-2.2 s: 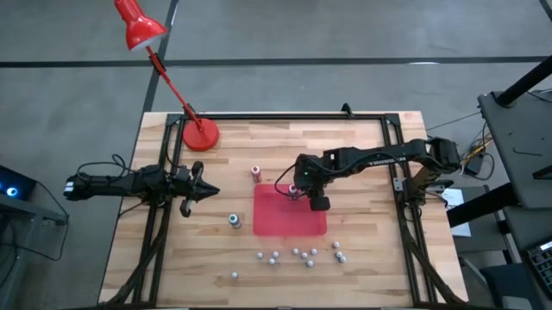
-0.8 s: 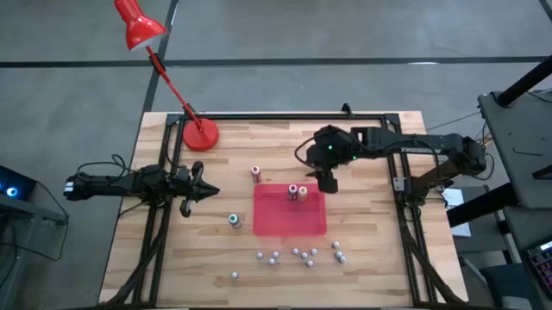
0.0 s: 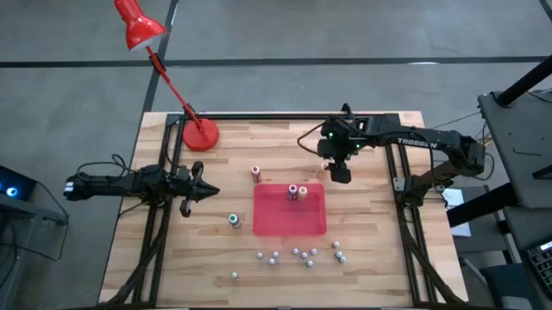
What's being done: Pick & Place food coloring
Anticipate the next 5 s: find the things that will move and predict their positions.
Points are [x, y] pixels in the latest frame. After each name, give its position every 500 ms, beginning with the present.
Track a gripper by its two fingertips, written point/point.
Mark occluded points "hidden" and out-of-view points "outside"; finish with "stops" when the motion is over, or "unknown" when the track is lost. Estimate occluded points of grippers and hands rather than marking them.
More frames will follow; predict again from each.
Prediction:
orange food coloring bottle: [323, 171] [323, 171] [323, 171] [323, 171] [323, 171] [323, 171] [321, 168] [319, 164] [319, 182] [318, 193] [317, 195]
robot's right gripper: [325, 169]/[324, 159] [323, 170]/[322, 157] [322, 170]/[321, 155] [323, 172]/[322, 159] [323, 172]/[322, 161] [323, 170]/[323, 164] [322, 167]/[322, 162] [321, 164]/[320, 159] [322, 184]/[321, 179] [321, 193]/[320, 188] [318, 195]/[316, 190]

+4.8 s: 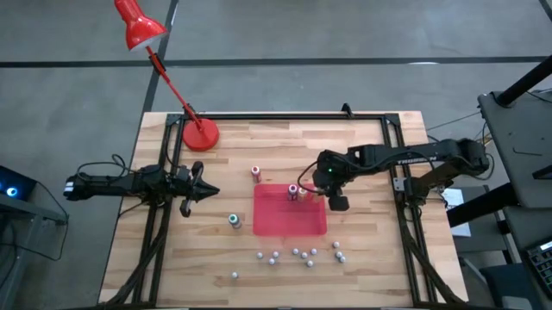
robot's right gripper: [318, 194]/[317, 189] [318, 193]/[317, 188] [317, 194]/[316, 189] [316, 195]/[315, 190] [316, 197]/[314, 188] [317, 195]/[314, 183] [305, 187]/[303, 175] [296, 185]/[294, 173] [306, 195]/[302, 183] [321, 221]/[317, 208] [346, 234]/[339, 223]

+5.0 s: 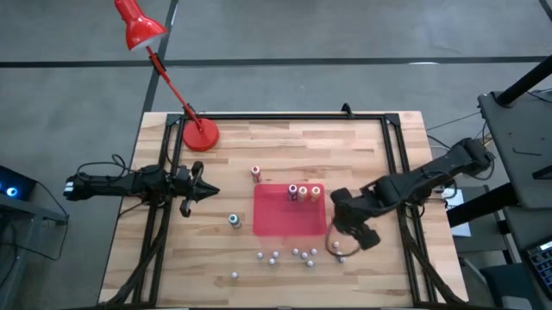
robot's right gripper: [346, 234]/[339, 223] [355, 238]/[347, 227] [347, 243]/[340, 232] [342, 247]/[335, 236] [340, 249]/[333, 239] [338, 250]/[331, 240] [337, 249]/[332, 241] [335, 247]/[333, 244] [338, 245]/[336, 242] [329, 236]/[327, 233] [305, 221]/[303, 218]

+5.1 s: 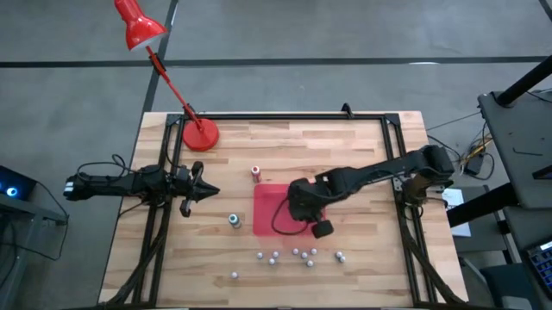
robot's right gripper: [300, 218]/[299, 215] [291, 211]/[290, 208] [291, 211]/[290, 208] [291, 212]/[289, 209] [292, 214]/[290, 211] [294, 215]/[292, 213] [293, 215]/[291, 213] [294, 213]/[292, 211] [292, 211]/[290, 209] [295, 214]/[292, 213] [294, 216]/[292, 215]

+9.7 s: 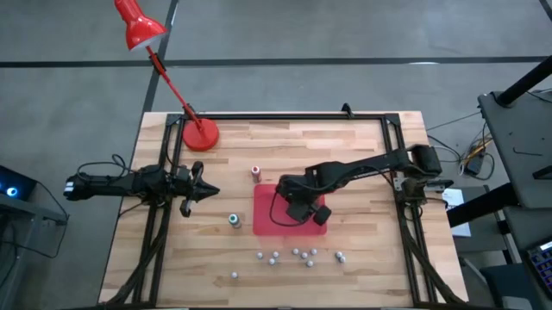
robot's right gripper: [297, 214]/[290, 209] [307, 226]/[301, 221] [326, 252]/[319, 247] [336, 265]/[331, 258] [339, 257]/[337, 249] [340, 255]/[340, 246] [340, 256]/[339, 246] [332, 263]/[329, 253] [324, 270]/[318, 260] stops

